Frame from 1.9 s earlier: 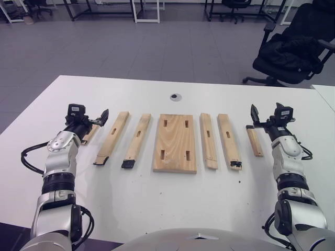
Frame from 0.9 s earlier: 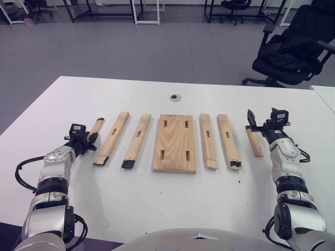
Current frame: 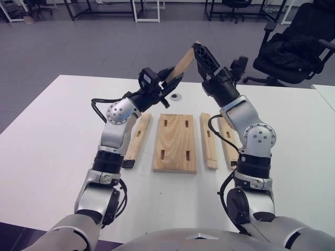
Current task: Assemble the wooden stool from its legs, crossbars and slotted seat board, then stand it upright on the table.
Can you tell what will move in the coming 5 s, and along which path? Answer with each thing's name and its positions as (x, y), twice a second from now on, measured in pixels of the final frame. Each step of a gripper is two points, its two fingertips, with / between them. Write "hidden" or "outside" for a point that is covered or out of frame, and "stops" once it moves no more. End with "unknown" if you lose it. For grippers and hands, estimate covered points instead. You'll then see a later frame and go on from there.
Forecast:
short wooden crossbar: (181, 65) (186, 75) (190, 76) (226, 122) (220, 122) (216, 125) (216, 124) (218, 123) (220, 121) (200, 89) (195, 104)
plain wooden leg: (208, 140) (208, 140) (208, 140) (208, 140) (212, 141) (212, 142) (213, 142) (213, 140) (214, 138) (189, 100) (181, 110)
left gripper: (175, 66)/(184, 73) (181, 74)/(188, 82) (183, 77)/(190, 87) (156, 98)/(167, 106) (155, 99)/(166, 107) (155, 105)/(166, 112) (157, 105)/(168, 112) (159, 105)/(170, 113) (160, 106)/(171, 113) (172, 91)/(179, 88) (164, 87)/(170, 84)
right gripper: (194, 44)/(198, 45) (193, 49)/(199, 51) (195, 60)/(206, 59) (232, 110)/(241, 111) (222, 110)/(230, 110) (214, 115)/(221, 115) (210, 123)/(222, 122) (211, 134)/(224, 131) (212, 145)/(226, 140) (193, 115)/(205, 104) (188, 124)/(198, 111)

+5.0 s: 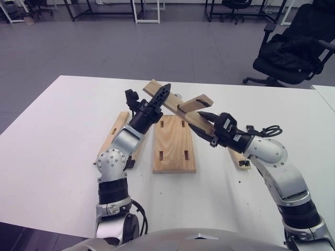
short wooden crossbar: (195, 104) (164, 121) (158, 129) (167, 141) (192, 121) stops
plain wooden leg: (181, 110) (139, 124) (131, 134) (140, 134) (167, 113) (165, 111) stops
wooden leg with black tip: (138, 140) (137, 141) (138, 141) (139, 142) (137, 141) (139, 132) (151, 84) (163, 37) (175, 27) (207, 31) (251, 119)
slotted wooden seat board: (174, 143) (174, 144) (173, 144) (169, 146) (189, 130) stops
left gripper: (164, 87)/(170, 84) (125, 106)/(132, 102) (115, 114)/(124, 111) (127, 116)/(144, 113) (149, 89)/(164, 89) (104, 57)/(132, 62) (123, 46)/(147, 54) (143, 34)/(162, 46) (157, 38)/(173, 51) (161, 43)/(177, 65) (142, 120)/(158, 130)
right gripper: (188, 124)/(198, 111) (205, 155)/(213, 142) (194, 159)/(202, 145) (189, 156)/(197, 142) (210, 145)/(220, 135) (213, 127)/(224, 119) (207, 74)/(218, 70) (202, 21)/(213, 20) (205, 0)/(216, 0) (242, 0)/(256, 0) (273, 102)/(280, 105)

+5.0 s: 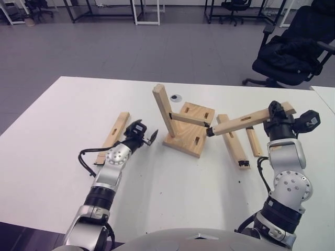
short wooden crossbar: (190, 120) (194, 122) (195, 121) (196, 120) (198, 119) (198, 122) (197, 124) (197, 124) (195, 124) (192, 124) (188, 124)
plain wooden leg: (165, 110) (167, 115) (170, 116) (172, 117) (174, 118) (172, 120) (171, 122) (170, 122) (168, 122) (165, 120) (161, 119)
wooden leg with black tip: (251, 119) (239, 127) (236, 123) (232, 119) (229, 115) (228, 118) (227, 121) (227, 121) (225, 121) (222, 121) (219, 122)
left gripper: (142, 120)/(158, 130) (155, 127)/(168, 140) (162, 119)/(176, 134) (170, 112)/(185, 128) (177, 105)/(193, 122) (177, 105)/(193, 124) (178, 105)/(193, 125) (171, 66)/(191, 94) (185, 80)/(199, 100) (208, 120)/(211, 126) (205, 121)/(208, 127)
right gripper: (273, 102)/(280, 105) (259, 107)/(266, 111) (244, 108)/(255, 110) (230, 109)/(244, 109) (215, 110)/(233, 108) (217, 106)/(232, 104) (219, 103)/(231, 99) (239, 82)/(252, 80) (248, 80)/(261, 79) (246, 89)/(259, 89) (233, 96)/(246, 94)

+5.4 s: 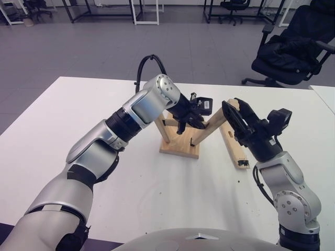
short wooden crossbar: (185, 123) (187, 122) (188, 122) (192, 122) (195, 123) (198, 123) (191, 121) (176, 119) (178, 118) (192, 123) (195, 129)
plain wooden leg: (159, 118) (160, 117) (161, 118) (164, 118) (168, 120) (172, 122) (165, 120) (150, 115) (152, 115) (173, 129) (177, 139)
wooden leg with black tip: (216, 122) (216, 120) (217, 119) (220, 120) (223, 120) (226, 119) (218, 120) (202, 121) (203, 120) (214, 116) (216, 117)
slotted wooden seat board: (182, 132) (183, 130) (183, 129) (185, 130) (187, 130) (189, 131) (185, 130) (176, 128) (176, 127) (179, 135) (177, 142)
left gripper: (203, 121)/(206, 128) (210, 106)/(214, 117) (159, 0)/(172, 6) (137, 88)/(159, 87) (134, 83)/(157, 83) (132, 78)/(155, 78) (139, 72)/(165, 73) (138, 34)/(174, 35) (130, 52)/(158, 53) (159, 100)/(176, 104) (186, 105)/(199, 114)
right gripper: (223, 101)/(236, 98) (220, 102)/(238, 102) (262, 67)/(275, 68) (237, 103)/(249, 101) (253, 76)/(268, 74) (268, 49)/(287, 46) (254, 56)/(271, 55) (225, 73)/(236, 73) (218, 74)/(232, 68) (228, 70)/(246, 61) (237, 75)/(254, 69)

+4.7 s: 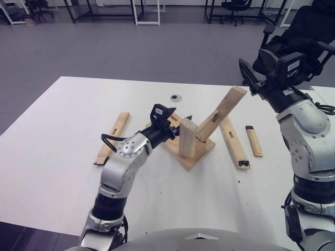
short wooden crossbar: (201, 127) (191, 130) (189, 131) (193, 133) (193, 135) (192, 138) (192, 139) (192, 138) (192, 138) (193, 137) (196, 136)
plain wooden leg: (187, 138) (171, 140) (168, 140) (173, 143) (173, 146) (172, 149) (171, 149) (169, 143) (167, 138) (166, 134) (169, 134)
wooden leg with black tip: (220, 114) (214, 119) (213, 120) (215, 121) (215, 122) (213, 123) (213, 123) (216, 126) (219, 129) (223, 131) (226, 129)
slotted wooden seat board: (180, 140) (175, 143) (174, 143) (175, 145) (175, 147) (173, 147) (174, 147) (178, 145) (182, 142) (186, 141) (191, 140)
left gripper: (176, 108)/(192, 116) (192, 103)/(204, 113) (191, 104)/(201, 115) (194, 108)/(204, 120) (194, 109)/(203, 121) (187, 109)/(197, 120) (175, 103)/(186, 114) (168, 113)/(178, 123) (161, 122)/(171, 132) (153, 127)/(164, 135) (145, 115)/(165, 115)
right gripper: (240, 59)/(260, 49) (235, 86)/(249, 83) (231, 90)/(240, 90) (221, 98)/(233, 100) (217, 101)/(231, 103) (214, 101)/(229, 103) (221, 96)/(233, 92) (216, 116)/(227, 109) (212, 136)/(222, 126) (213, 144)/(225, 133) (240, 106)/(263, 101)

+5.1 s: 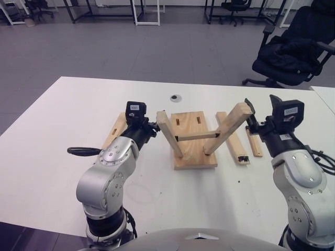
short wooden crossbar: (197, 136) (190, 136) (189, 135) (176, 136) (152, 139) (149, 130) (153, 116) (161, 113) (168, 110) (176, 108) (176, 108)
plain wooden leg: (170, 134) (163, 131) (163, 129) (167, 136) (165, 152) (152, 144) (137, 125) (157, 118) (178, 111) (198, 105) (198, 105)
wooden leg with black tip: (227, 129) (219, 132) (218, 130) (185, 126) (136, 120) (145, 111) (164, 98) (161, 100) (158, 102) (154, 104) (154, 104)
slotted wooden seat board: (192, 140) (185, 140) (185, 139) (181, 141) (175, 149) (177, 149) (177, 149) (176, 150) (174, 151) stops
left gripper: (143, 113)/(165, 111) (119, 101)/(143, 102) (154, 77)/(174, 82) (135, 80)/(153, 87) (111, 133)/(124, 144) (132, 144)/(141, 158) (127, 131)/(134, 146) (129, 128)/(138, 141) (132, 124)/(143, 136) (135, 121)/(147, 131) (141, 122)/(153, 133)
right gripper: (245, 98)/(270, 95) (253, 101)/(276, 96) (227, 95)/(242, 92) (224, 95)/(236, 89) (195, 131)/(203, 117) (204, 134)/(210, 123) (205, 131)/(213, 119) (218, 135)/(230, 127) (232, 139)/(247, 135) (246, 143)/(264, 143) (252, 143)/(264, 144)

